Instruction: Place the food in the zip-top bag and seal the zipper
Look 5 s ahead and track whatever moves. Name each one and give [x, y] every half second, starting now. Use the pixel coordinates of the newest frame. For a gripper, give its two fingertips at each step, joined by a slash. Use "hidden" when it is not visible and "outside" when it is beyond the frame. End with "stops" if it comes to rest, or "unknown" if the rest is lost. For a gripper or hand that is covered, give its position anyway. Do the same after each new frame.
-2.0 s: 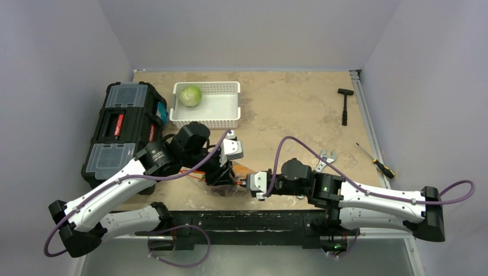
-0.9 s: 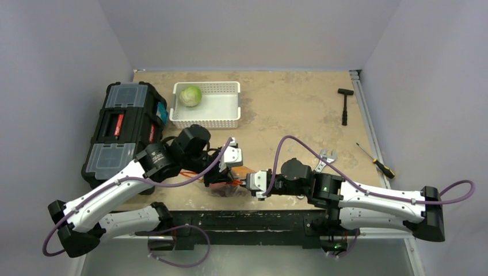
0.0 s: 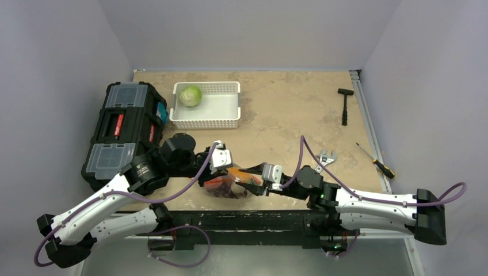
robot's left gripper: [227, 172]/[228, 173] [228, 171]/[228, 172] [227, 171]/[228, 180] [229, 174]/[229, 183] [228, 174]/[229, 183] [230, 179]/[230, 180] [232, 180]/[232, 181] [233, 181]/[233, 182] [234, 179]/[234, 184] [237, 179]/[237, 180] [236, 178]/[236, 179]
robot's right gripper: [235, 182]/[238, 171] [234, 177]/[235, 174] [233, 178]/[233, 176] [235, 177]/[236, 175] [236, 177]/[236, 175] [239, 178]/[240, 170] [248, 172]/[252, 156] [242, 184]/[244, 166] [241, 176]/[241, 174] stops

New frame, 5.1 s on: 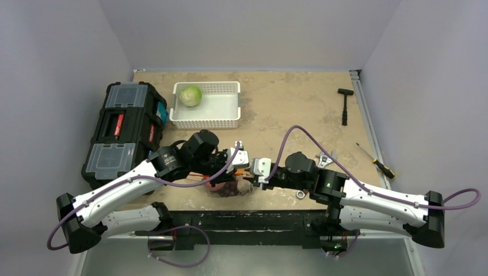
robot's left gripper: [236, 179]/[236, 179] [236, 180]/[236, 181] [236, 180]/[236, 181] [233, 186]/[233, 186] [232, 188]/[232, 189] [232, 187]/[232, 188] [232, 186]/[232, 187] [232, 186]/[232, 187] [233, 186]/[233, 187] [233, 187]/[233, 188] [229, 191]/[229, 192]
robot's right gripper: [243, 177]/[244, 170] [245, 176]/[246, 170] [245, 174]/[245, 172] [239, 178]/[239, 176] [235, 181]/[235, 178] [237, 185]/[236, 181] [232, 185]/[231, 179] [237, 185]/[237, 176] [236, 184]/[236, 179] [236, 183]/[235, 180] [230, 186]/[230, 183]

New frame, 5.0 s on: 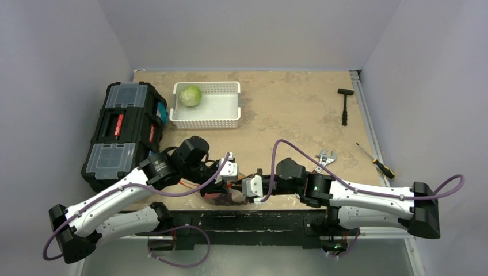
clear zip-top bag of food with orange zipper: [220, 189] [219, 190] [219, 190] [222, 188] [223, 187] [224, 187] [225, 183] [227, 179] [227, 179] [228, 175] [231, 171]
robot's left gripper: [229, 191]/[229, 192] [227, 193]/[227, 193] [225, 193]/[225, 194] [230, 188]/[230, 189] [231, 188]/[231, 189] [232, 188]/[232, 189] [233, 179]/[233, 189] [233, 165]/[234, 173] [236, 169]/[237, 172] [236, 163]/[236, 165] [233, 164]/[234, 166]
robot's right gripper: [230, 186]/[230, 183] [227, 189]/[227, 187] [222, 189]/[222, 187] [233, 191]/[232, 180] [236, 190]/[236, 180] [235, 181]/[236, 178] [237, 173]/[237, 172] [237, 171]/[237, 170] [237, 170]/[238, 169] [240, 163]/[241, 162] [252, 155]/[253, 154]

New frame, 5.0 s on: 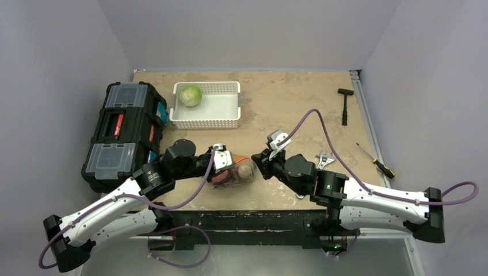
clear zip-top bag of food with orange zipper: [231, 171] [230, 172] [229, 173] [229, 173] [230, 170] [238, 164] [257, 160] [258, 160] [265, 148] [289, 95] [288, 97]
robot's left gripper: [234, 163]/[234, 165] [232, 166]/[232, 168] [232, 169]/[232, 172] [231, 170]/[232, 172] [231, 162]/[232, 164] [229, 159]/[230, 161] [223, 154]/[224, 156] [219, 150]/[224, 159] [198, 134]/[214, 151] [191, 132]/[207, 147] [189, 132]/[206, 146]
robot's right gripper: [252, 155]/[253, 155] [237, 174]/[245, 156] [236, 169]/[239, 157] [233, 169]/[233, 166] [238, 158]/[239, 157] [263, 143]/[264, 143] [284, 137]/[285, 137] [287, 136]/[288, 136] [289, 119]/[290, 119] [307, 76]/[308, 77] [283, 96]/[284, 95]

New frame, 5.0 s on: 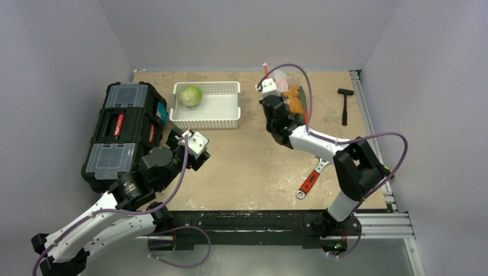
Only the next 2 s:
clear zip-top bag of food with orange zipper: [288, 97] [278, 106] stops
robot's left gripper: [189, 132]/[206, 147] [189, 132]/[206, 146] [188, 132]/[205, 146] [177, 132]/[196, 145] [139, 133]/[161, 142]
robot's right gripper: [278, 100]/[279, 100] [275, 121]/[276, 121] [272, 123]/[288, 120] [306, 117]/[332, 116] [355, 124]/[382, 126]

